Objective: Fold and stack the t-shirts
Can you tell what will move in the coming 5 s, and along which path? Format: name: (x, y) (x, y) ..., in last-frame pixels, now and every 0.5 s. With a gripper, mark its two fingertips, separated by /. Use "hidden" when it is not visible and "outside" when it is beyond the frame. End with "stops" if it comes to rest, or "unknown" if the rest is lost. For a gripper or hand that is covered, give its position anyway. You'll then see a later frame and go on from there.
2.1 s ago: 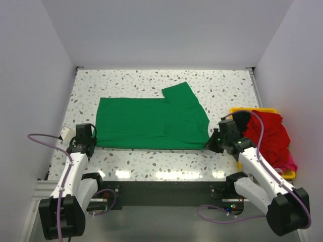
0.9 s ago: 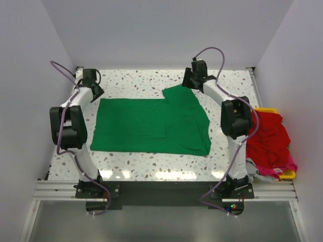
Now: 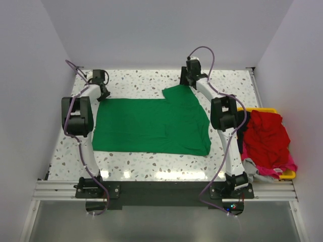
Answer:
green t-shirt: (153, 124) (153, 124) (153, 124) (154, 123) (153, 124) (152, 126) (152, 129) (152, 132) stops
robot's left gripper: (102, 99)/(105, 96) (103, 98)/(104, 97) (104, 97)/(104, 97) (103, 94)/(103, 94) (102, 94)/(102, 94) (101, 100)/(101, 100) (99, 106)/(99, 106) (98, 111)/(98, 111) (97, 118)/(97, 118) (95, 120)/(95, 120) (94, 122)/(97, 119)
robot's right gripper: (182, 81)/(189, 82) (185, 83)/(187, 83) (187, 85)/(187, 85) (191, 79)/(191, 79) (196, 85)/(196, 85) (201, 98)/(201, 98) (204, 111)/(204, 111) (203, 121)/(203, 121) (203, 126)/(203, 126) (202, 132)/(202, 132) (198, 135)/(204, 137)

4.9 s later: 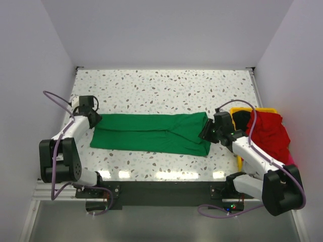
robot's left gripper: (94, 123)/(97, 120) (100, 117)/(103, 115) (109, 120)/(111, 118) (110, 121)/(112, 120) (111, 122)/(113, 120) (111, 122)/(113, 121) (111, 123)/(113, 121) (111, 122)/(113, 121) (112, 123)/(114, 121) (114, 123)/(116, 121) (124, 130)/(126, 129)
robot's right gripper: (199, 135)/(204, 137) (186, 126)/(193, 128) (175, 123)/(183, 123) (174, 129)/(174, 129) (169, 140)/(171, 140) (174, 132)/(181, 131) (178, 134)/(185, 133) (179, 142)/(186, 141) (176, 151)/(183, 150) (187, 138)/(192, 138) (186, 146)/(191, 146)

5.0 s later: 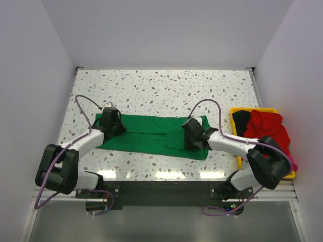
green t-shirt: (152, 135) (148, 127) (153, 129) (157, 128) (157, 127) (159, 125) (160, 124) stops
robot's left gripper: (123, 130)/(126, 129) (130, 136)/(131, 135) (153, 145)/(155, 145) (161, 137)/(165, 136) (152, 149)/(154, 149) (162, 151)/(164, 151) (168, 144)/(172, 145) (149, 148)/(153, 147) (141, 161)/(146, 160) (140, 164)/(145, 164) (143, 165)/(144, 165)
robot's right gripper: (186, 147)/(191, 147) (185, 123)/(190, 124) (178, 99)/(183, 99) (172, 94)/(181, 92) (173, 105)/(179, 104) (169, 101)/(175, 101) (166, 97)/(176, 97) (175, 131)/(184, 130) (175, 164)/(183, 162) (174, 168)/(182, 165) (179, 167)/(180, 167)

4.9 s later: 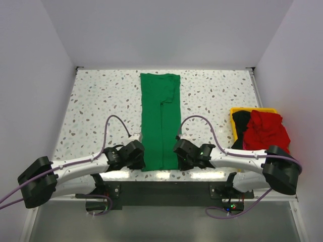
green t-shirt: (161, 123) (161, 123) (162, 125) (162, 125) (162, 125) (162, 125) (162, 124) (162, 115) (162, 108) (162, 106) (162, 104)
robot's left gripper: (142, 165)/(145, 165) (143, 165)/(143, 165) (141, 168)/(143, 168) (139, 168)/(143, 168) (140, 169)/(144, 169) (143, 169)/(144, 169) (145, 167)/(146, 167) (150, 144)/(151, 143) (148, 117)/(149, 117) (146, 107)/(146, 107) (144, 104)/(148, 103)
robot's right gripper: (179, 167)/(180, 167) (184, 168)/(184, 168) (183, 171)/(188, 170) (185, 167)/(190, 167) (184, 170)/(188, 170) (183, 170)/(186, 171) (183, 168)/(183, 168) (180, 144)/(180, 144) (179, 113)/(179, 113) (180, 106)/(180, 106) (178, 100)/(180, 101)

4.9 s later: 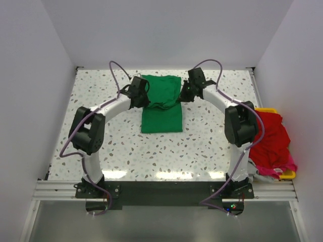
green t-shirt: (162, 104) (162, 104) (162, 104) (163, 109) (164, 120) (165, 127) stops
robot's left gripper: (147, 104)/(147, 103) (139, 100)/(144, 98) (152, 116)/(153, 116) (152, 126)/(153, 126) (153, 144)/(154, 144) (149, 150)/(151, 150) (147, 123)/(149, 123) (146, 125)/(147, 125) (141, 125)/(146, 124) (137, 150)/(143, 149) (142, 156)/(147, 155)
robot's right gripper: (178, 100)/(179, 100) (179, 98)/(184, 100) (172, 119)/(177, 120) (174, 128)/(179, 128) (179, 145)/(183, 145) (183, 150)/(187, 150) (182, 121)/(185, 121) (184, 125)/(187, 125) (183, 120)/(190, 121) (186, 157)/(192, 158) (184, 156)/(190, 158)

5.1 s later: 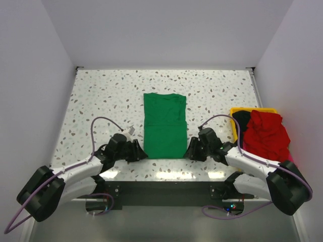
green t-shirt: (165, 126) (166, 127) (166, 131) (167, 132) (167, 125) (167, 116) (164, 110) stops
robot's left gripper: (143, 157)/(147, 156) (148, 158)/(149, 158) (147, 162)/(147, 162) (148, 162)/(148, 162) (153, 136)/(154, 136) (148, 109)/(148, 109) (139, 95)/(144, 92) (137, 96)/(143, 93) (141, 110)/(147, 107) (139, 112)/(146, 110) (143, 111)/(147, 110)
robot's right gripper: (184, 156)/(189, 158) (184, 157)/(185, 158) (187, 160)/(187, 160) (191, 161)/(191, 161) (187, 136)/(187, 136) (186, 103)/(186, 103) (177, 83)/(185, 86) (179, 97)/(188, 99) (182, 114)/(189, 115) (182, 116)/(187, 117) (179, 110)/(188, 112)

